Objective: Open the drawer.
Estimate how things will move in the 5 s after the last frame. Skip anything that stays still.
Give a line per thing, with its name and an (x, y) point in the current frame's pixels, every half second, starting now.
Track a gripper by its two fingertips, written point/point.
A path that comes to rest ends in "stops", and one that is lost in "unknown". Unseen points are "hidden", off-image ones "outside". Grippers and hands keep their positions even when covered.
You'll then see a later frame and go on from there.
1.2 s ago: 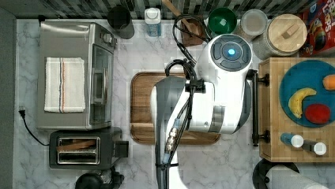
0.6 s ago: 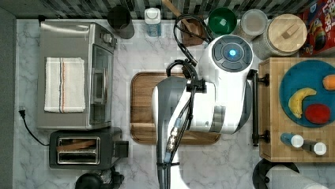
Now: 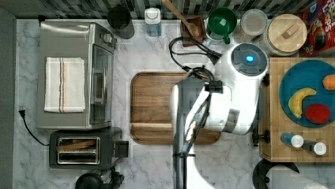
wooden drawer with black handle: (298, 109) (298, 109) (298, 109) (298, 109) (298, 109) (298, 109) (298, 109) (298, 109) (298, 109) (295, 109) (282, 109)
gripper: (225, 98)/(201, 88) (250, 102)/(226, 96) (271, 106)/(247, 101) (279, 97)/(255, 93) (278, 93)/(254, 90) (265, 104)/(243, 101) (268, 107)/(246, 104) (265, 104)/(243, 100) (263, 105)/(242, 100) (261, 106)/(240, 100) (245, 103)/(224, 98)

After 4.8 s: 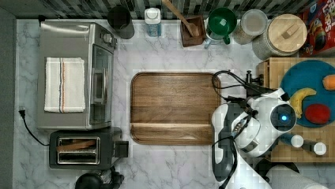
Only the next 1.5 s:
wooden drawer with black handle: (293, 109) (267, 109) (248, 109) (244, 109)
gripper: (255, 105)/(235, 100) (227, 99)/(206, 96) (210, 101)/(190, 97) (206, 102)/(186, 96)

